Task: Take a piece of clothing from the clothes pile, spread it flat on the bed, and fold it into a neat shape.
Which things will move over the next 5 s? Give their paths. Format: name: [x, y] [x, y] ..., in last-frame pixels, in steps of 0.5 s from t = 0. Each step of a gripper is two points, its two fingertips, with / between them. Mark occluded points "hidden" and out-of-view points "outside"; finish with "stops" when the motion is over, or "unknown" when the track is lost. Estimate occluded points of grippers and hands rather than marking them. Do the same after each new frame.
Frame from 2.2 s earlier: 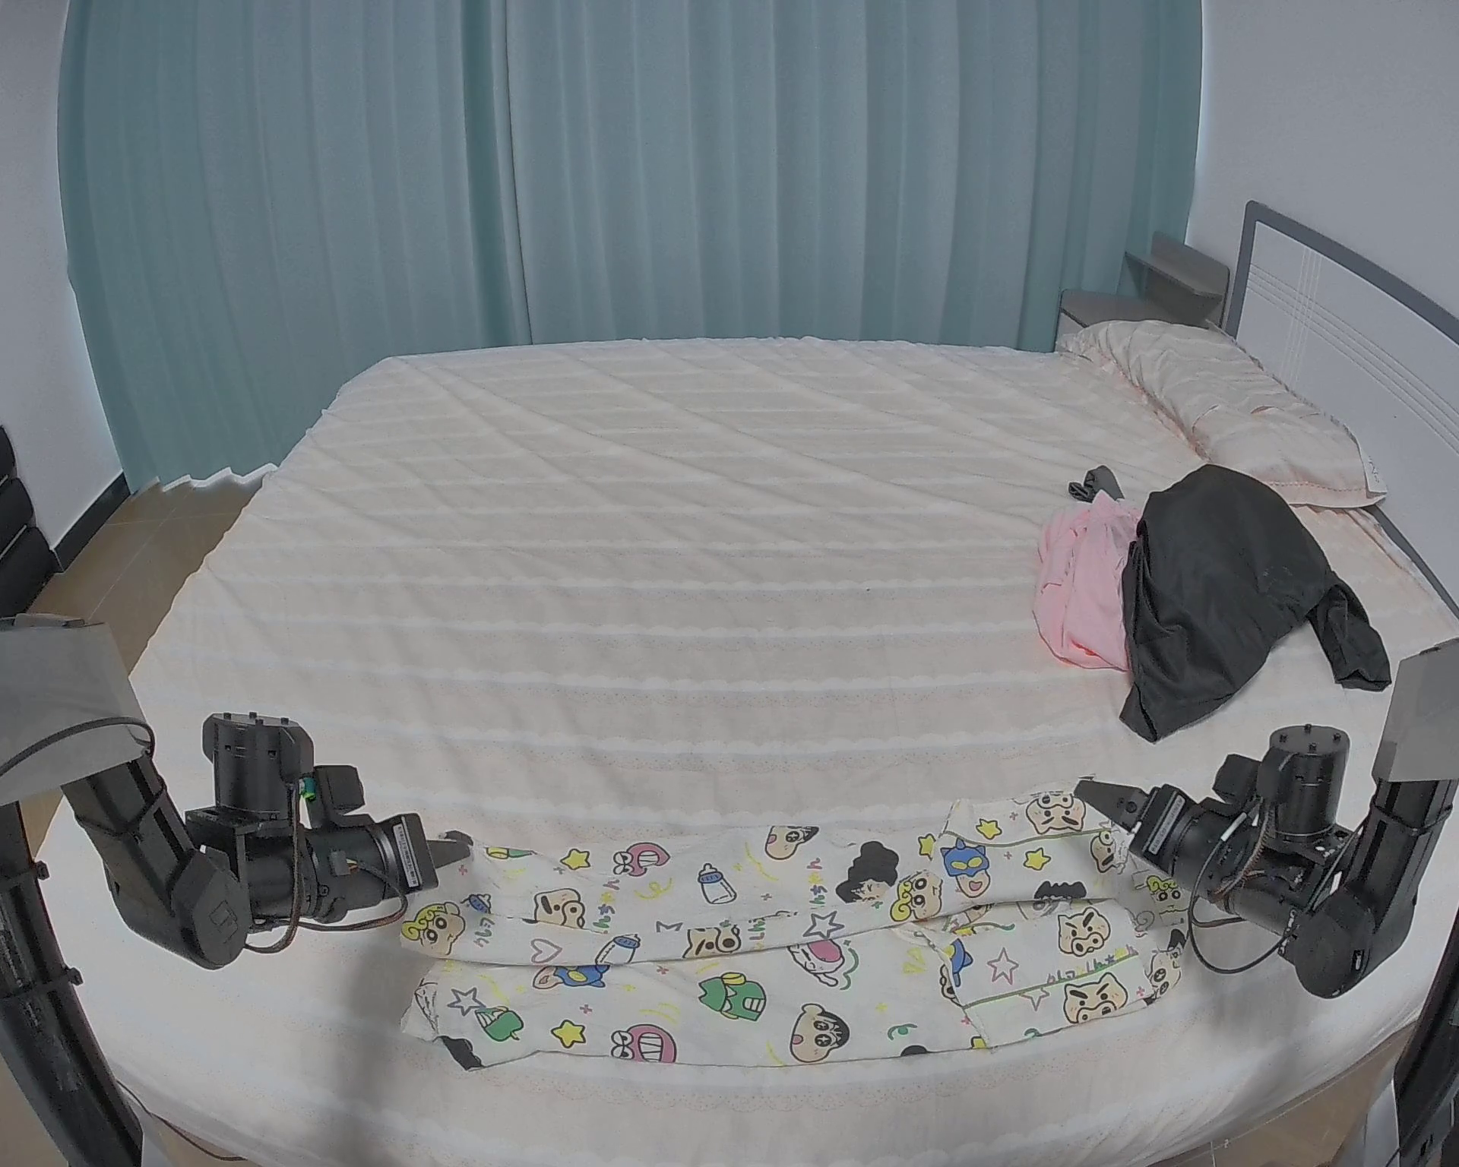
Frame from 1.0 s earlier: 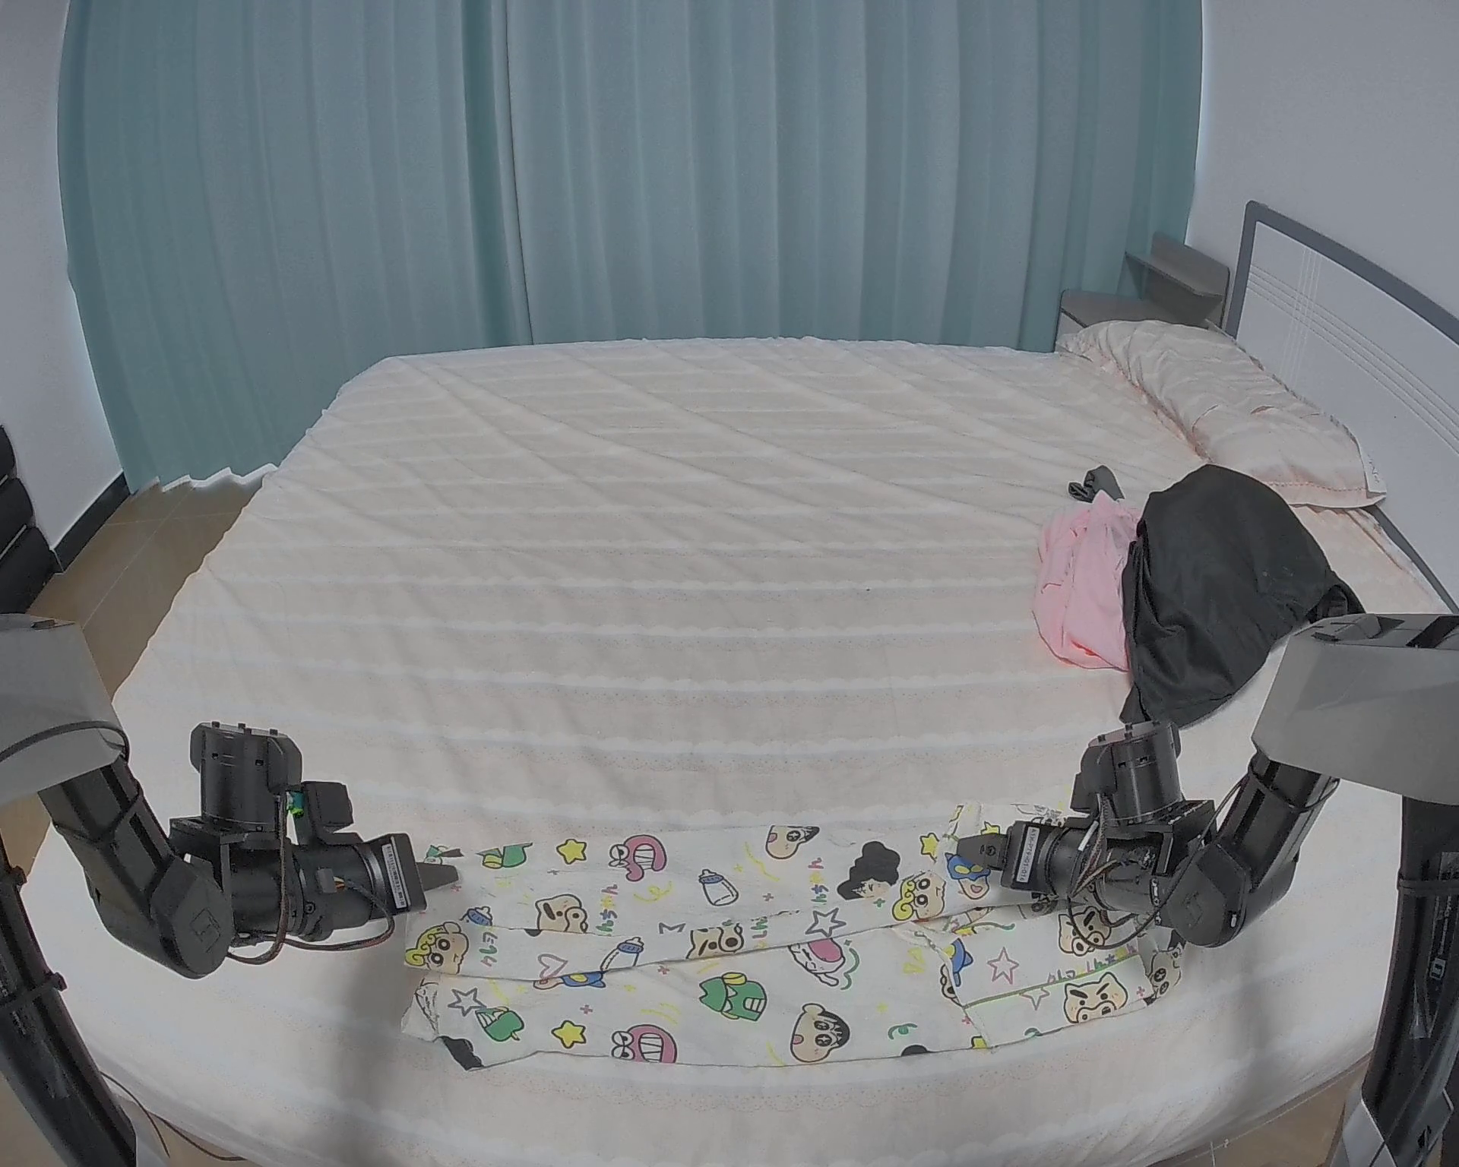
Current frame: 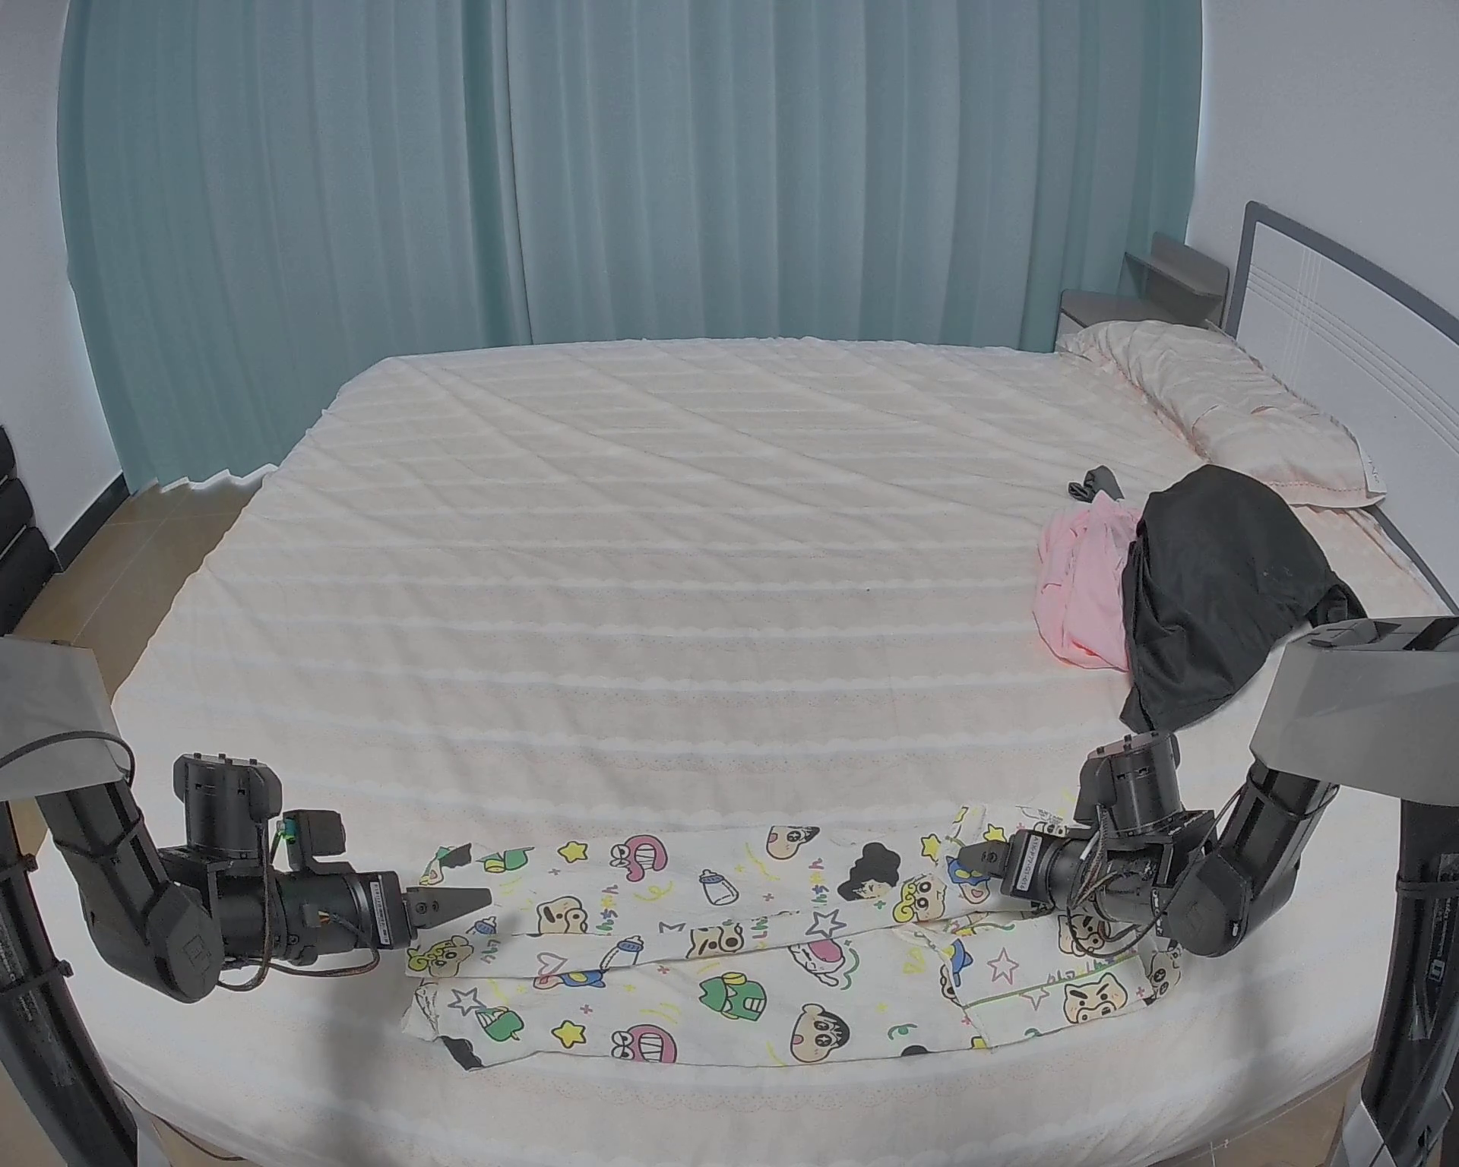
white cartoon-print garment: [800, 941] [800, 941] [800, 941] [800, 941] [800, 941] [798, 938] [784, 925] [780, 920] [790, 928] stops
robot's left gripper: [411, 900]/[486, 897] [406, 899]/[479, 913] [431, 912]/[503, 933] [444, 925]/[502, 941] [473, 925]/[477, 926] [471, 837]/[474, 837] [460, 756]/[464, 755] [463, 734]/[468, 732] [453, 800]/[458, 799] [414, 859]/[511, 843] [425, 862]/[503, 872]

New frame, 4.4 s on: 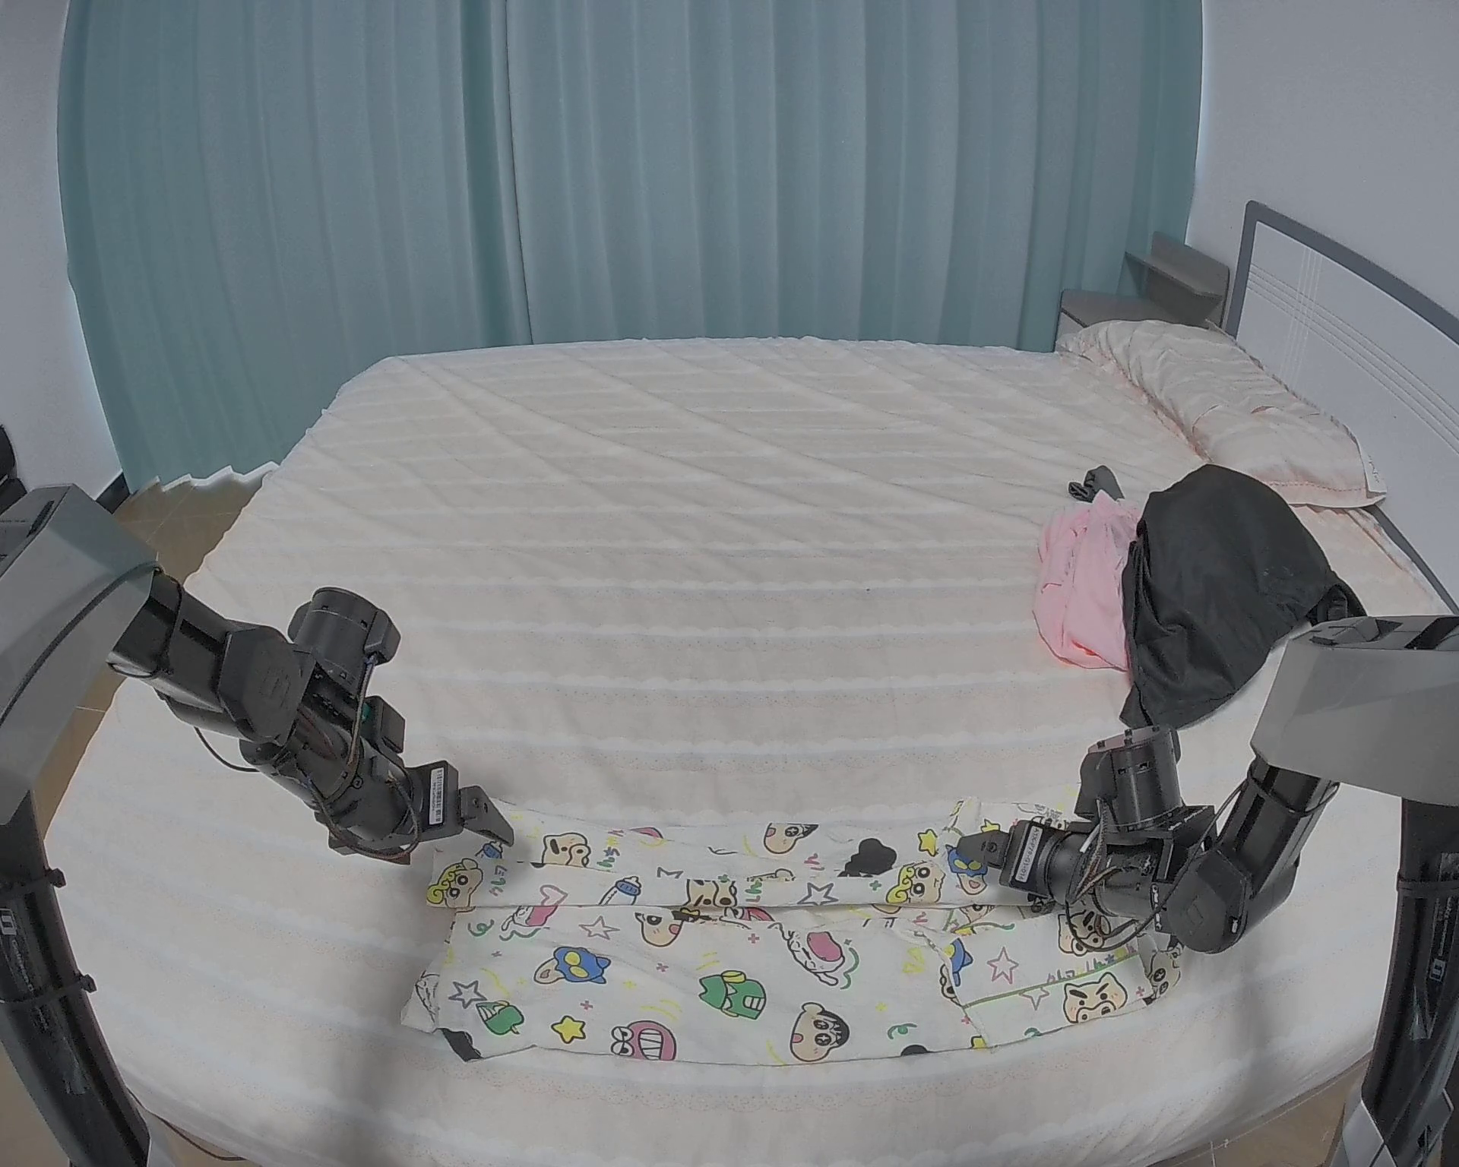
white cartoon-print garment: [796, 932] [796, 932] [796, 932] [796, 932] [793, 930] [787, 924] [782, 918] [780, 915] [780, 914] [782, 907] [786, 891]
robot's left gripper: [410, 857]/[507, 840] [427, 855]/[508, 864] [447, 852]/[513, 861] [476, 863]/[486, 864] [451, 826]/[454, 826] [473, 736]/[477, 735] [493, 726]/[496, 724] [486, 714]/[490, 712] [483, 708]/[487, 707] [480, 714]/[484, 712] [475, 685]/[479, 683]
robot's right gripper: [964, 844]/[1048, 870] [965, 848]/[1049, 873] [963, 849]/[1047, 873] [964, 849]/[1048, 873] [964, 848]/[1048, 873] [964, 833]/[1047, 861] [1025, 800]/[1101, 841] [1057, 838]/[1129, 885] [1034, 834]/[1095, 873] [1083, 829]/[1086, 832] [1099, 774]/[1102, 777]

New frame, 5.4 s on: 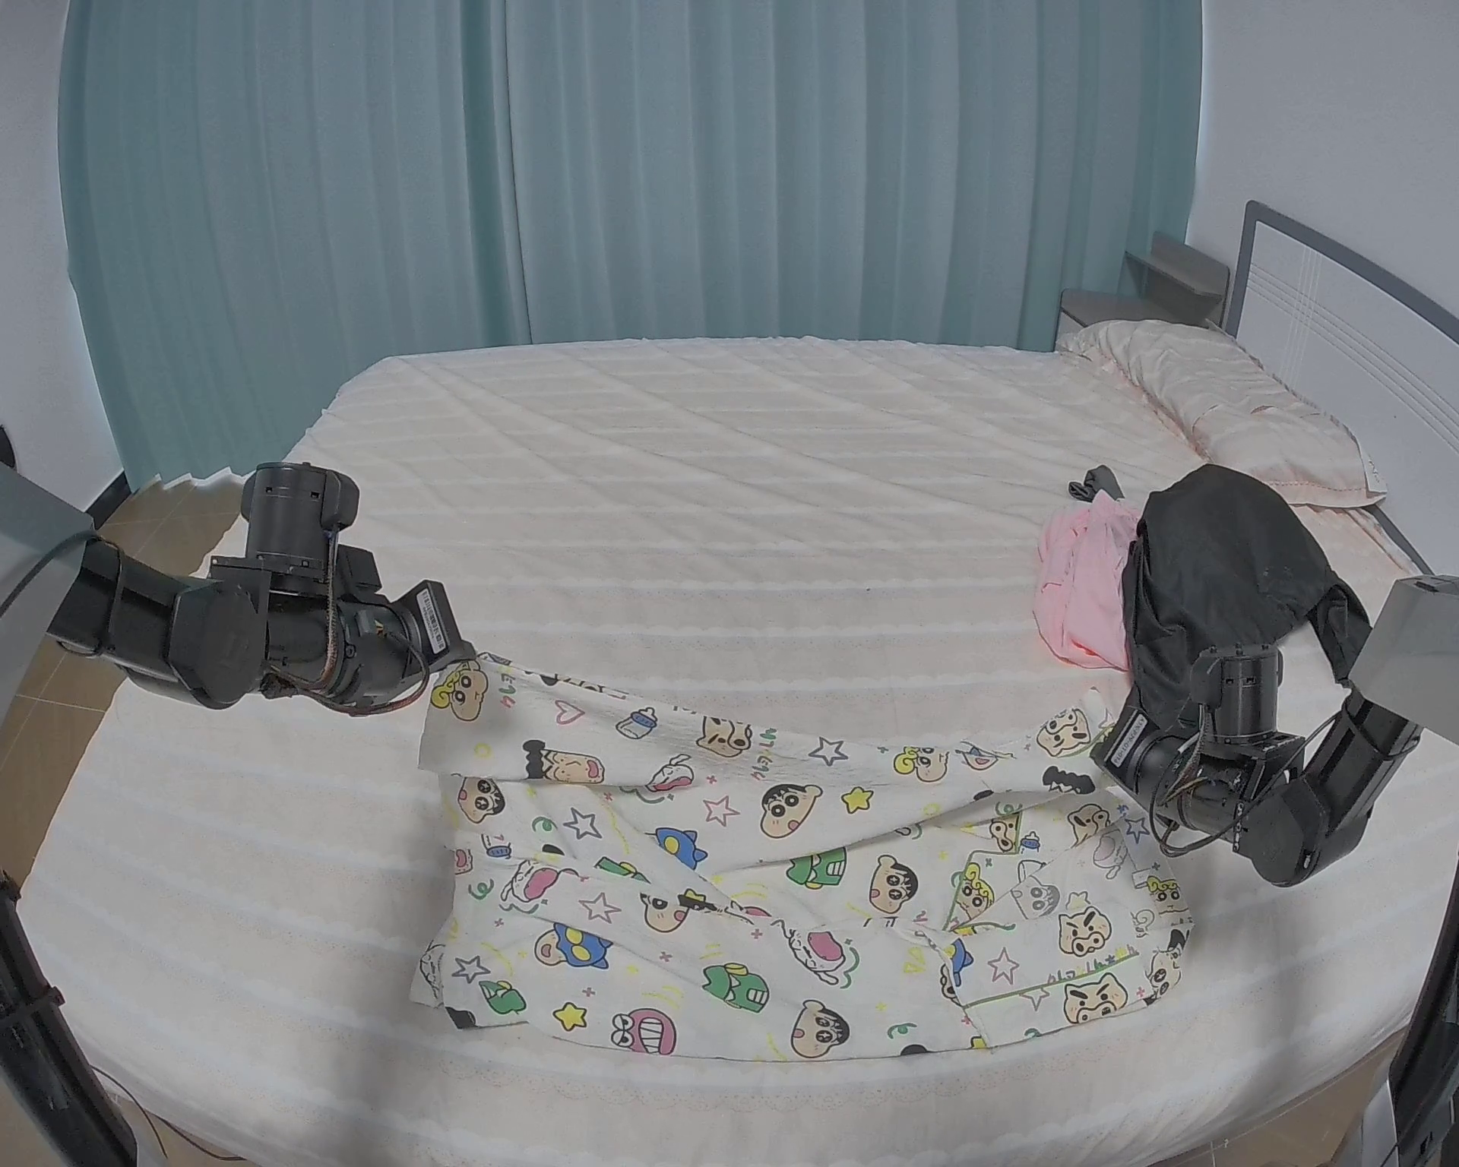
white cartoon-print garment: [789, 875] [791, 877] [794, 900] [799, 925] stops
robot's left gripper: [466, 656]/[470, 654] [453, 668]/[456, 665] [446, 720]/[449, 717] [431, 827]/[435, 826] [393, 893]/[474, 867] [374, 864]/[443, 821] [373, 864]/[442, 821] [378, 867]/[448, 822] [423, 838]/[491, 780] [457, 859]/[529, 807] [490, 830]/[493, 828]
robot's right gripper: [1097, 750]/[1100, 753] [1096, 735]/[1099, 738] [1101, 777]/[1104, 780] [1101, 858]/[1104, 860] [1078, 847]/[1144, 896] [1064, 838]/[1117, 886] [1116, 853]/[1118, 855] [1126, 873]/[1128, 876] [1098, 851]/[1158, 904] [1100, 846]/[1159, 899] [1118, 810]/[1176, 865]

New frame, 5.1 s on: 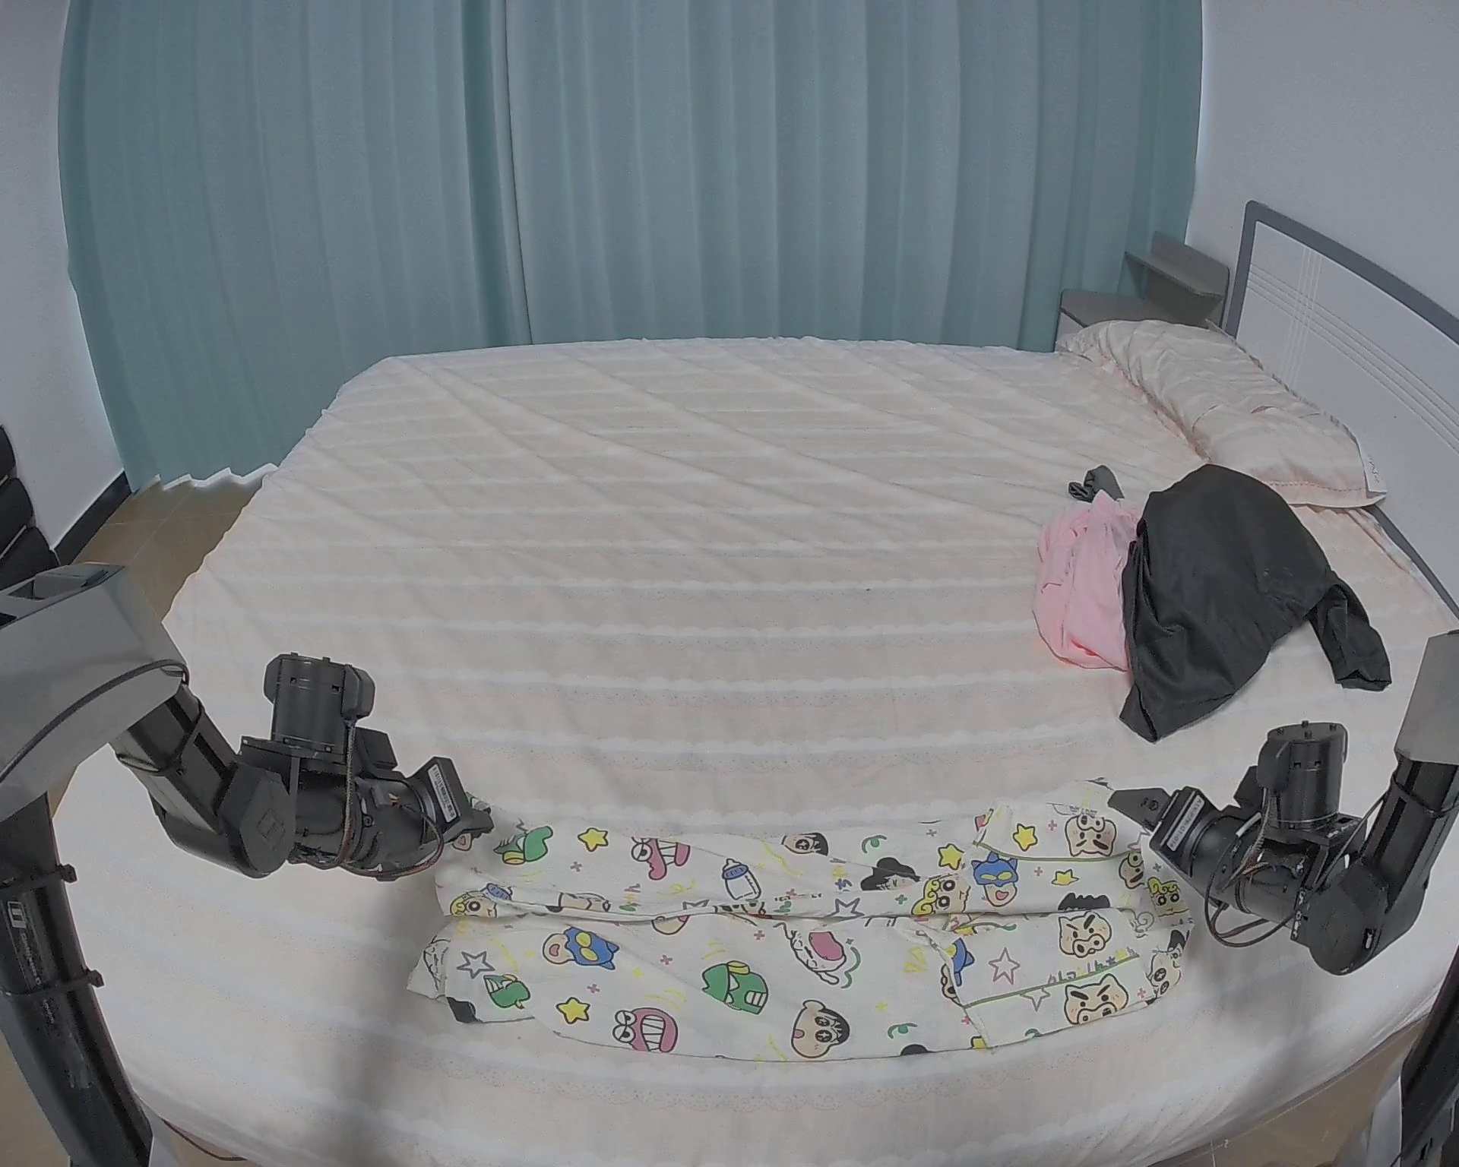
robot's left gripper: [488, 825]/[491, 823] [482, 797]/[485, 794] [490, 732]/[493, 729] [471, 782]/[509, 764] [448, 808]/[520, 791] [481, 829]/[544, 817] [499, 843]/[503, 843] [491, 778]/[495, 777] [489, 752]/[492, 751] [463, 822]/[466, 821] [442, 871]/[504, 855]
robot's right gripper: [1116, 800]/[1175, 856] [1009, 808]/[1084, 852] [990, 846]/[1065, 885] [991, 857]/[1065, 896] [992, 861]/[1066, 901] [992, 862]/[1067, 902] [992, 862]/[1067, 902] [992, 860]/[1067, 901] [994, 858]/[1067, 900] [997, 858]/[1070, 901] [1030, 831]/[1100, 879]

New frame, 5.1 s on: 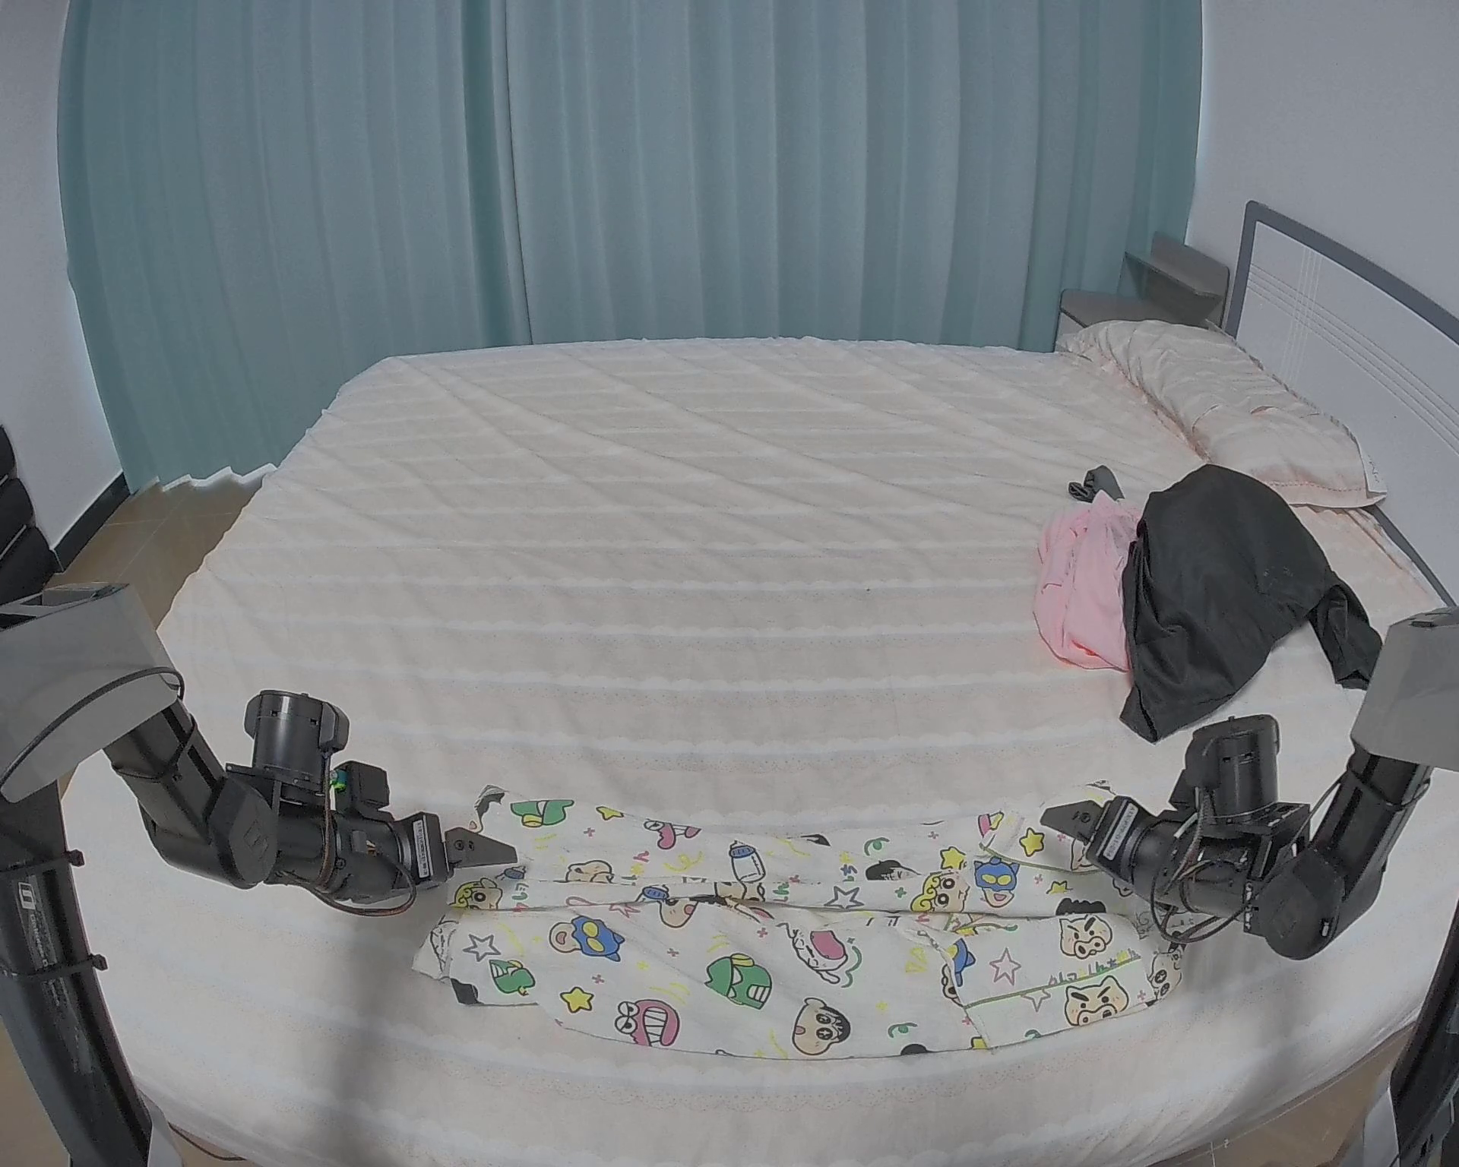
white cartoon-print garment: [802, 923] [802, 923] [802, 923] [805, 923] [807, 923] [807, 923] [807, 924] [796, 924] [750, 919] [661, 916] [617, 911]
robot's left gripper: [437, 879]/[511, 857] [428, 893]/[501, 859] [429, 894]/[502, 860] [429, 895]/[502, 862] [432, 887]/[506, 855] [469, 862]/[557, 843] [515, 895]/[554, 888] [511, 893]/[516, 892] [429, 866]/[433, 865] [302, 843]/[306, 842] [238, 799]/[242, 797]
robot's right gripper: [1047, 818]/[1116, 867] [1081, 848]/[1151, 891] [1078, 876]/[1125, 902] [1129, 870]/[1133, 872] [1104, 856]/[1173, 896] [1130, 860]/[1196, 904] [1134, 858]/[1200, 902] [1144, 849]/[1208, 895] [1162, 837]/[1224, 887] stops

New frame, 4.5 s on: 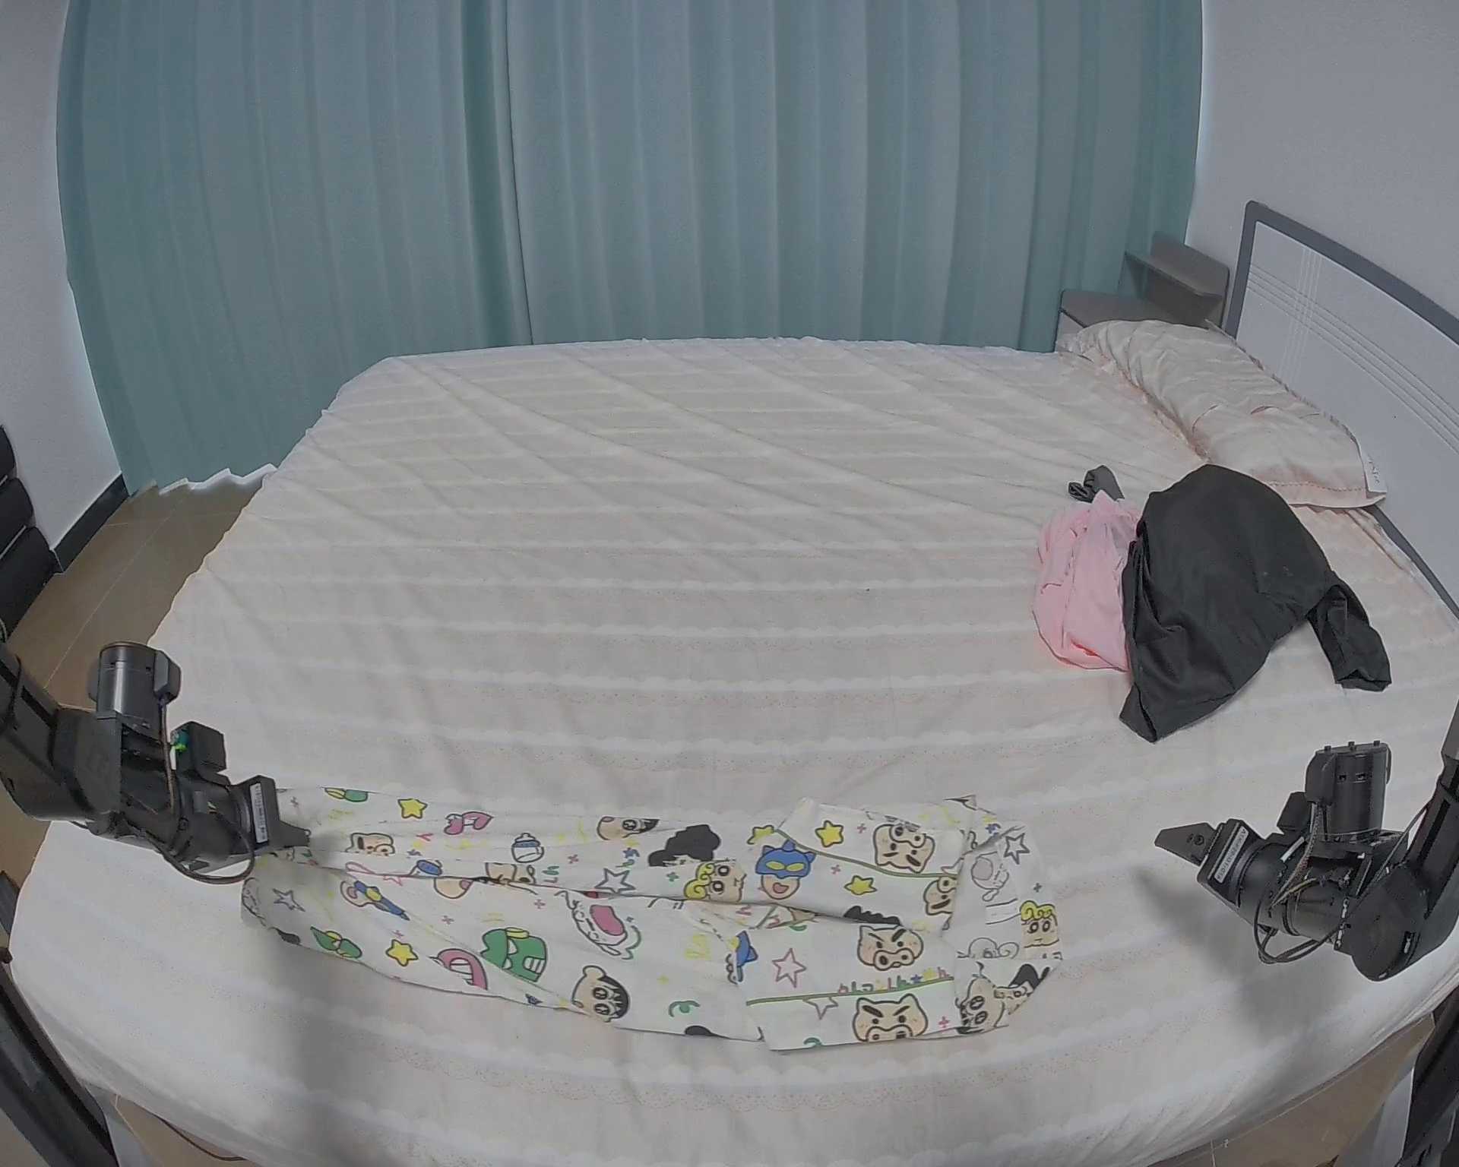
white cartoon-print garment: [661, 916] [617, 911] [667, 909] [758, 915] [780, 922] [782, 924] [780, 907] [779, 889] [785, 875] [821, 875] [857, 875]
robot's left gripper: [302, 843]/[306, 842] [238, 799]/[242, 797] [441, 786]/[448, 785] [781, 768]/[790, 766] [886, 735]/[896, 733] [812, 749]/[987, 716] [628, 863]/[778, 807] [487, 1034]/[594, 973] [420, 1026]/[503, 955] [408, 1024]/[494, 964] [416, 1026]/[498, 966]
robot's right gripper: [1163, 838]/[1224, 888] [1163, 841]/[1224, 891] [1160, 846]/[1221, 895] [1150, 861]/[1212, 908] [1143, 867]/[1206, 913] [1143, 866]/[1205, 913] [1141, 868]/[1203, 915] [1119, 871]/[1181, 919] [1073, 895]/[1137, 940] [1009, 886]/[1073, 934] [977, 897]/[1045, 940]

